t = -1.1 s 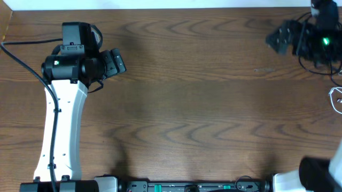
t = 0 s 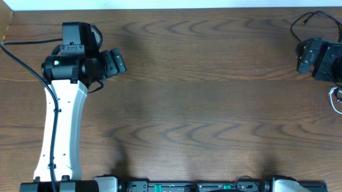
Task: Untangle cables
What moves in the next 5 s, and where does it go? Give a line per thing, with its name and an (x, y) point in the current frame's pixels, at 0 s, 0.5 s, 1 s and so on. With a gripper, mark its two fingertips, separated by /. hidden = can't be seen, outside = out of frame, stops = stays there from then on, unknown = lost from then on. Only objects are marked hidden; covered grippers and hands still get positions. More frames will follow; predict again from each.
robot's left gripper: (96, 73)/(121, 63) (96, 73)/(121, 63) (96, 73)/(121, 63) (96, 73)/(121, 63) (96, 73)/(121, 63) (96, 73)/(121, 63) (96, 80)/(121, 70) (93, 88)/(119, 80) (95, 98)/(122, 97) (98, 109)/(124, 107) (96, 110)/(123, 108)
robot's right gripper: (300, 45)/outside (297, 48)/(337, 53) (280, 85)/(314, 89) (268, 100)/(298, 103) (261, 106)/(291, 108) stops

